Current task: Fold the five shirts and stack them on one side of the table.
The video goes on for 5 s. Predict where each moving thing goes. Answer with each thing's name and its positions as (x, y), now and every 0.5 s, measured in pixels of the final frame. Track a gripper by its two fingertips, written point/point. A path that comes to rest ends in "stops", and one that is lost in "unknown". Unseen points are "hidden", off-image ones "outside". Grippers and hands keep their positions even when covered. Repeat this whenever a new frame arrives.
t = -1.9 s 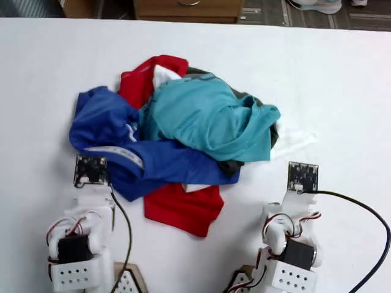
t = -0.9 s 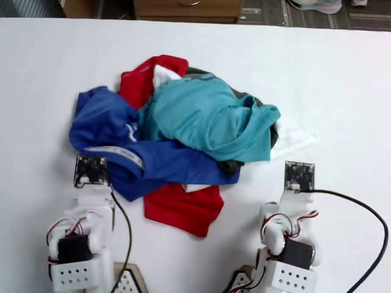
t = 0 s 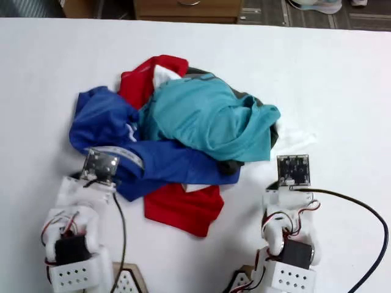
blue shirt: (139, 148) (139, 148) (140, 149) (130, 148) (79, 137) (28, 125) (14, 126) (23, 136) (32, 145) (29, 147) (28, 146)
teal shirt: (198, 120) (198, 120) (198, 120) (198, 120) (198, 120) (198, 120) (198, 122) (199, 124) (200, 126) (106, 110) hidden
white shirt: (206, 134) (206, 134) (206, 134) (206, 134) (206, 134) (206, 134) (206, 134) (206, 134) (206, 134) (199, 131) (197, 131)
dark olive shirt: (229, 120) (229, 120) (229, 120) (229, 120) (229, 120) (229, 120) (229, 120) (228, 121) (228, 121) (215, 115) (211, 114)
left gripper: (81, 172)/(105, 178) (65, 122)/(90, 127) (102, 128)/(130, 133) (138, 150)/(159, 165) outside outside outside outside (178, 129)/(184, 133) (57, 99)/(63, 101) outside
right gripper: (279, 182)/(294, 183) (294, 157)/(319, 156) (283, 134)/(316, 128) (278, 137)/(308, 131) (281, 138)/(311, 132) (283, 140)/(313, 134) (297, 145)/(327, 141) (320, 154)/(350, 151) (344, 162)/(372, 161) (336, 160)/(364, 157) (286, 148)/(314, 141)

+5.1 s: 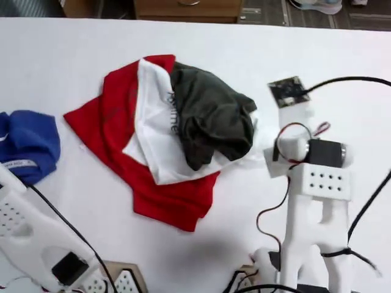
blue shirt: (28, 146) (28, 146) (28, 146) (28, 146) (28, 146) (28, 146) (28, 146) (28, 146) (24, 141) (17, 132) hidden
white shirt: (197, 131) (197, 131) (193, 131) (167, 133) (101, 148) (35, 162) (35, 163) (34, 164) (32, 169) (29, 176) hidden
dark olive shirt: (211, 114) (211, 114) (209, 114) (197, 113) (175, 110) (153, 106) stops
left gripper: outside (42, 101)/(82, 96) (128, 121)/(153, 139) (132, 124)/(138, 127) outside outside outside outside (16, 141)/(48, 133) (3, 154)/(34, 146) outside
right gripper: (275, 145)/(302, 138) (271, 150)/(298, 143) (319, 163)/(346, 160) (322, 166)/(349, 162) (293, 158)/(320, 153) (265, 150)/(291, 144) (262, 151)/(288, 145) (260, 152)/(285, 146) (261, 153)/(287, 146) (266, 151)/(292, 145) (241, 141)/(266, 133)

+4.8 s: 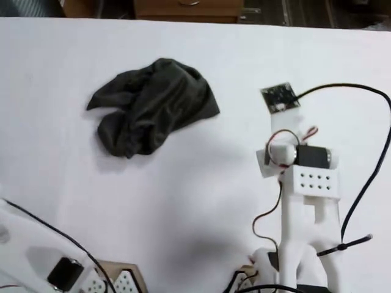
blue shirt: hidden (1, 168) (2, 164) (3, 160) stops
white shirt: hidden (6, 204) hidden hidden hidden hidden (6, 215) stops
dark olive shirt: (153, 106) (153, 106) (153, 107) (153, 108) (159, 115) (174, 132) (189, 149) (198, 155) (208, 156) (206, 153) (183, 140)
left gripper: outside (22, 111)/(55, 104) outside outside outside outside (104, 112)/(111, 116) (114, 104)/(120, 107) (138, 86)/(145, 89) (136, 70)/(143, 72) (89, 58)/(95, 58)
right gripper: (265, 149)/(291, 143) (204, 129)/(229, 118) (184, 128)/(202, 120) (165, 126)/(175, 121) (167, 128)/(173, 125) (203, 138)/(209, 134) (240, 147)/(245, 143) (254, 163)/(259, 158) (271, 163)/(277, 159) (278, 157)/(284, 154) (264, 151)/(270, 147)

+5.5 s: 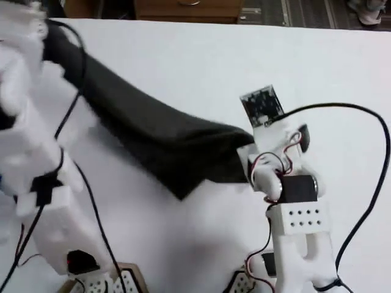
dark olive shirt: (160, 128) (139, 139) (146, 146) (160, 149) (165, 146) (165, 146) (165, 146) (165, 146) (169, 143) (181, 131) (208, 124)
left gripper: (42, 46)/(48, 45) (64, 42)/(70, 42) (132, 70)/(138, 71) (193, 100)/(205, 107) (95, 102)/(127, 105) (13, 118)/(40, 107) (0, 135)/(13, 120) (0, 140)/(6, 123) outside outside (12, 136)/(43, 128)
right gripper: (250, 144)/(257, 140) (214, 186)/(227, 171) (245, 182)/(265, 170) (283, 169)/(309, 163) (242, 142)/(266, 134) (177, 119)/(197, 107) (133, 131)/(144, 113) (115, 147)/(118, 132) (136, 131)/(139, 125) (206, 94)/(211, 90) (244, 101)/(257, 90)

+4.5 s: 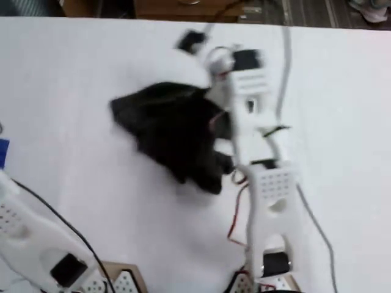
dark olive shirt: (181, 131) (208, 124) (209, 125) (209, 125) (211, 124) (220, 124) (230, 124) (235, 124) stops
left gripper: outside (12, 136)/(43, 128) (0, 150)/(18, 139) (0, 156)/(10, 143) (10, 159)/(16, 147) (63, 148)/(73, 151) (115, 136)/(130, 156) (154, 129)/(169, 154) (171, 128)/(183, 145) (189, 127)/(197, 136) (196, 126)/(203, 130)
right gripper: (206, 94)/(211, 90) (244, 101)/(257, 90) (153, 116)/(166, 98) (165, 110)/(178, 94) (187, 105)/(198, 92) (246, 103)/(256, 94) (306, 102)/(313, 96) (342, 101)/(348, 97) stops

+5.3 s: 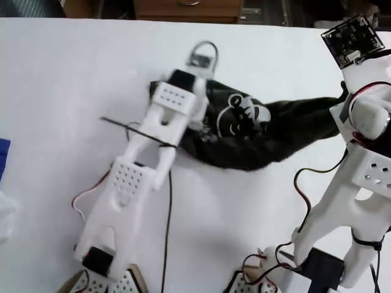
dark olive shirt: (235, 124) (209, 107) (161, 111) (159, 125) (166, 121) (165, 118) (169, 119) (170, 116) (171, 113) stops
left gripper: (192, 125)/(198, 128) (134, 84)/(141, 85) (74, 79)/(81, 79) (68, 98)/(82, 97) (56, 99)/(88, 94) (111, 139)/(130, 168) (115, 129)/(132, 145) (109, 124)/(122, 136) (103, 119)/(112, 127) (101, 116)/(109, 124) (105, 116)/(117, 130)
right gripper: (342, 101)/(348, 97) (299, 92)/(306, 88) (232, 85)/(238, 81) (236, 93)/(242, 89) (253, 81)/(258, 78) (259, 73)/(265, 70) (267, 82)/(272, 79) (267, 77)/(272, 74) (267, 73)/(272, 70) stops

